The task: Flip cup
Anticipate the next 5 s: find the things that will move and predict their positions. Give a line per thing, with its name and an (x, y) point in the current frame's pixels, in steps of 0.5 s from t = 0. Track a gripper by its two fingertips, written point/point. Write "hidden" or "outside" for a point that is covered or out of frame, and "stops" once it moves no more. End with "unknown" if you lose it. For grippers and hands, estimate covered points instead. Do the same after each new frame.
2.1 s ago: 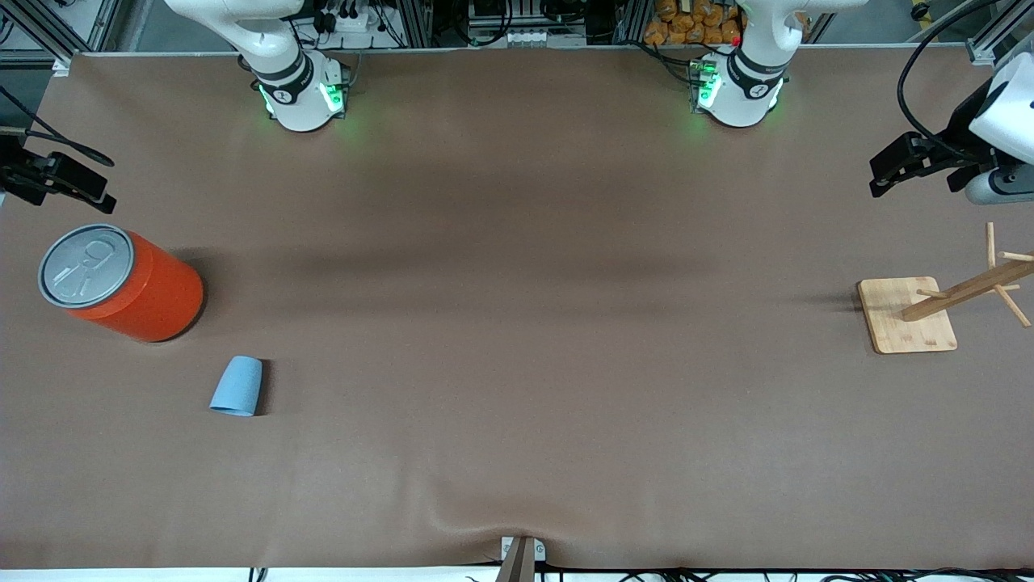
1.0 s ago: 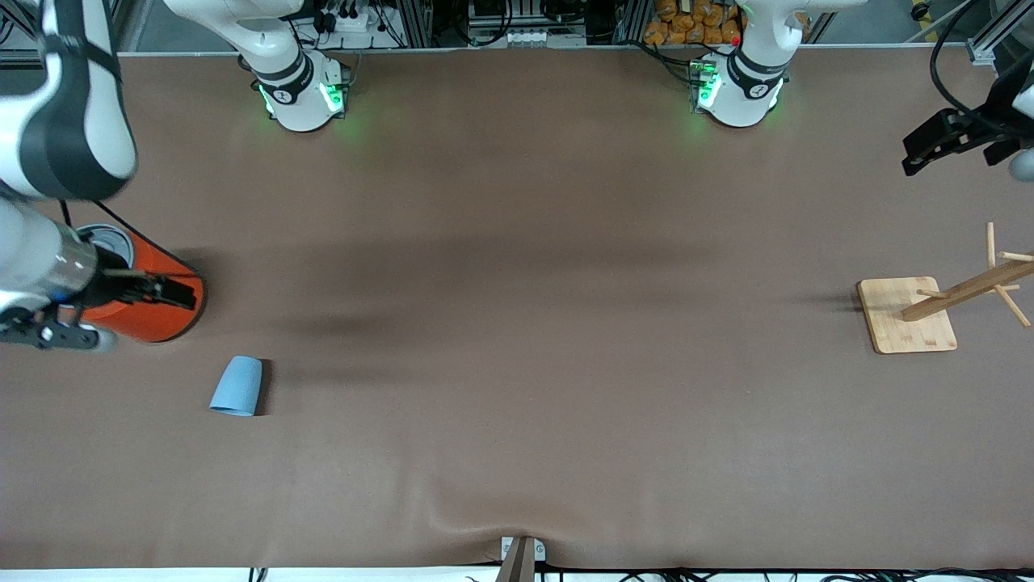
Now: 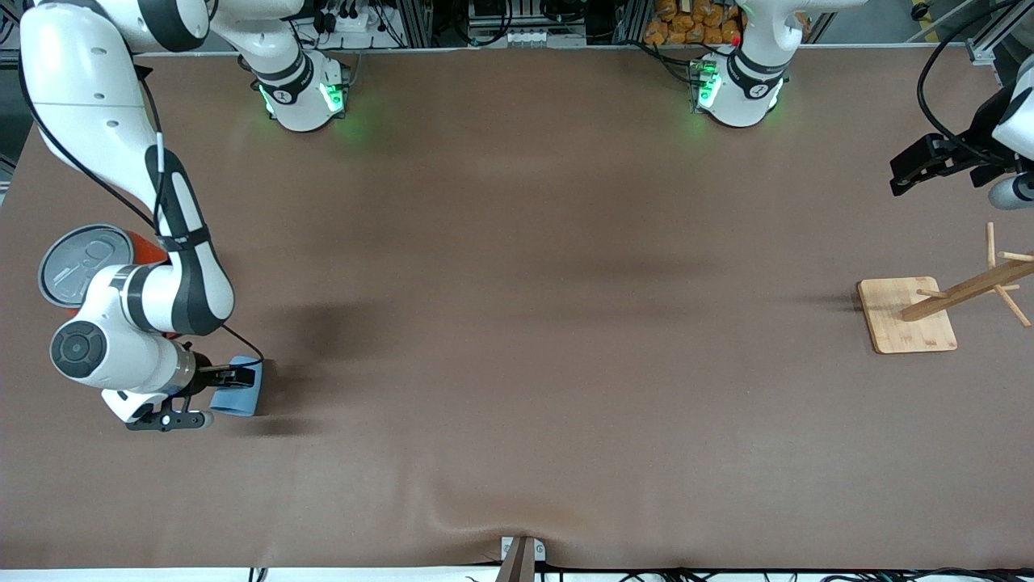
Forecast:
light blue cup: (238, 386) (238, 387) (242, 388) (247, 392) (297, 410) (408, 371) (508, 321) stops
robot's left gripper: (896, 190)/(970, 181) (901, 192)/(974, 182) (882, 226)/(946, 216) (874, 233)/(937, 223) (871, 232)/(934, 224) (872, 236)/(937, 228) (862, 242)/(924, 236) (784, 285)/(831, 282) (681, 355)/(711, 348) (627, 363)/(647, 354) (598, 347)/(611, 343)
robot's right gripper: (203, 383)/(248, 382) (222, 379)/(263, 378) (229, 387)/(265, 387) (234, 391)/(267, 389) (266, 418)/(300, 397) (402, 390)/(418, 355) (510, 336)/(512, 303) (505, 334)/(506, 302) (502, 337)/(503, 303) (503, 339)/(504, 300) (497, 327)/(498, 285)

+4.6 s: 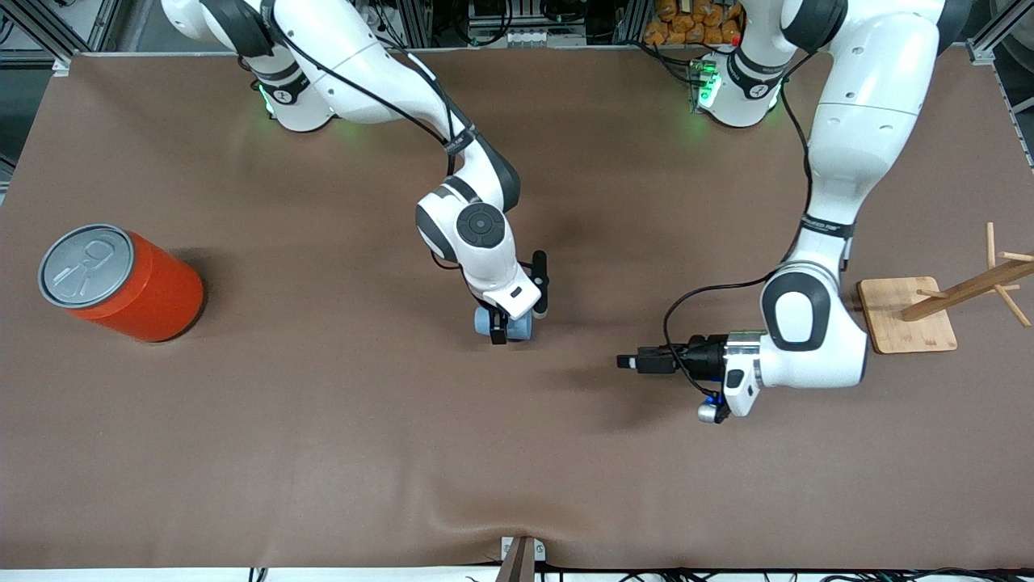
light blue cup: (502, 322) (504, 320) (504, 320) (504, 320) (506, 323) (513, 333) (520, 343) (572, 345) (646, 348) hidden hidden
robot's left gripper: (619, 362)/(638, 353) (588, 342)/(601, 338) (556, 335)/(567, 331) (535, 331)/(546, 325) (523, 329)/(534, 323) (510, 331)/(516, 327) (519, 344)/(520, 343) (567, 350)/(569, 350) (658, 352)/(660, 351) (696, 345)/(699, 344) (735, 357)/(737, 356)
robot's right gripper: (502, 337)/(502, 297) (492, 321)/(496, 278) (383, 347)/(415, 305) (241, 314)/(297, 293) (79, 237)/(141, 237) (19, 187)/(84, 192) (16, 184)/(82, 191) (18, 191)/(84, 196) (30, 197)/(95, 201) stops

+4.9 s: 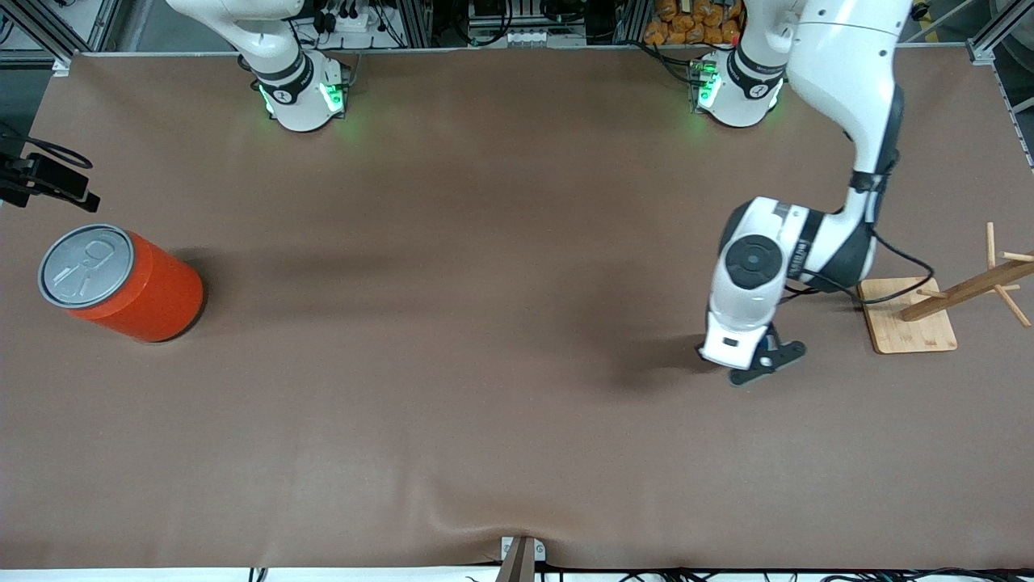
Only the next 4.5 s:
robot's left gripper: (724, 355)/(727, 354) (756, 361)/(759, 359) (744, 360)/(755, 353) (735, 373)/(773, 350) (787, 349)/(838, 333) (866, 270)/(928, 258) (903, 210)/(969, 200) (903, 209)/(968, 199) (879, 198)/(945, 191) (860, 189)/(927, 184)

